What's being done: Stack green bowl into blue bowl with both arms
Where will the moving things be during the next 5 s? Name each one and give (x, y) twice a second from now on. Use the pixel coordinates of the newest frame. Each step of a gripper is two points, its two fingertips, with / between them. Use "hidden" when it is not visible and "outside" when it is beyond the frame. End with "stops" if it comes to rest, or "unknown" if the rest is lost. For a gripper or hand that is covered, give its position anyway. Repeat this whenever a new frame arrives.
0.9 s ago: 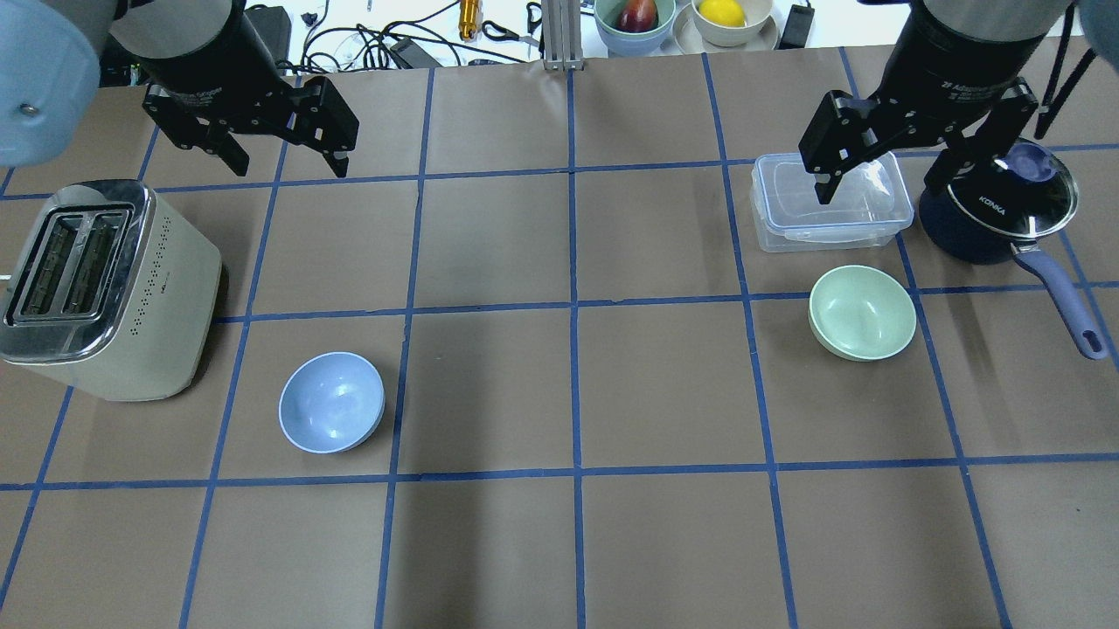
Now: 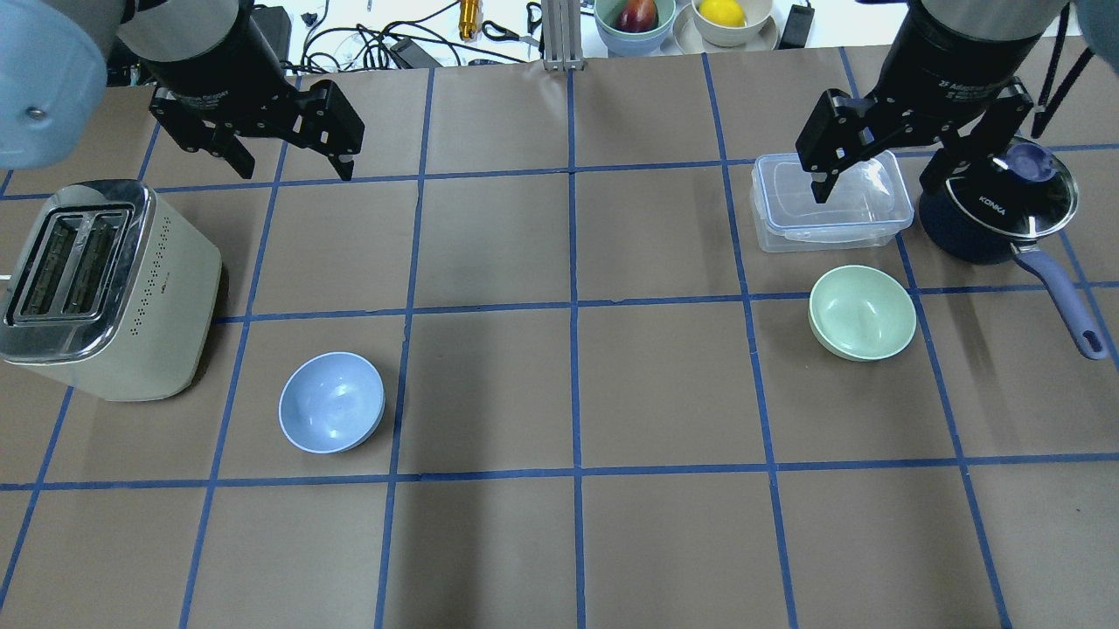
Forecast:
blue bowl: (332, 402) (332, 402) (332, 402) (332, 402) (332, 402) (332, 402) (332, 402) (332, 402) (359, 387) (431, 347) (503, 307)
green bowl: (862, 313) (862, 313) (862, 313) (862, 313) (862, 313) (862, 313) (862, 313) (862, 312) (865, 301) (869, 278) (874, 256)
robot's left gripper: (254, 171)/(345, 172) (255, 170)/(345, 172) (256, 171)/(347, 171) (256, 173)/(347, 173) (290, 270)/(370, 272) (332, 371)/(401, 374) (339, 406)/(405, 406) (354, 415)/(410, 412) (383, 405)/(390, 404) (440, 333)/(445, 332) (555, 294)/(559, 294)
robot's right gripper: (820, 195)/(921, 189) (820, 194)/(921, 188) (824, 195)/(925, 189) (825, 196)/(926, 190) (897, 186)/(992, 182) (951, 213)/(1032, 221) (900, 273)/(967, 283) (878, 291)/(934, 301) (895, 292)/(903, 293) (913, 271)/(916, 271) (924, 254)/(927, 255)

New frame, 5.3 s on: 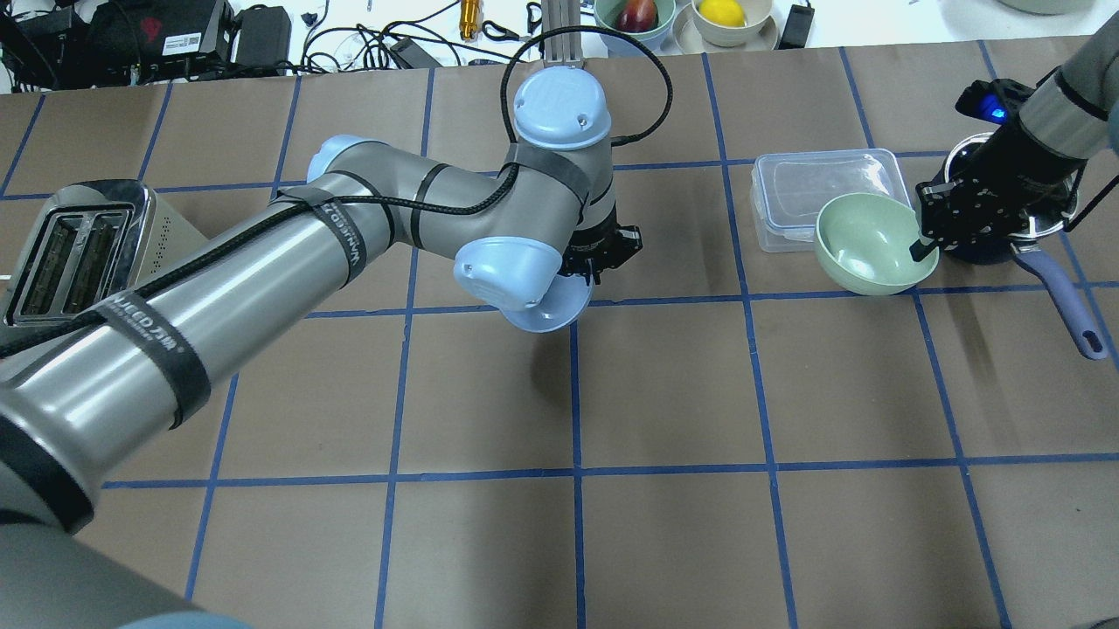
green bowl: (876, 243) (864, 245) (851, 243) (807, 231) (713, 224) (626, 235) (571, 251) (563, 270) stops
robot's left gripper: (586, 278)/(590, 277) (590, 266)/(595, 265) (524, 239)/(582, 232) (334, 192)/(413, 197) (234, 166)/(320, 173) (233, 170)/(319, 176) (225, 177)/(315, 168) stops
robot's right gripper: (916, 253)/(919, 254) (898, 255)/(901, 256) (896, 255)/(898, 255) (813, 231)/(816, 232) (682, 234)/(685, 235) (624, 249)/(627, 249) (615, 261)/(618, 262) (611, 267)/(620, 268) (621, 225)/(682, 231) (721, 197)/(800, 200) (777, 207)/(869, 209)

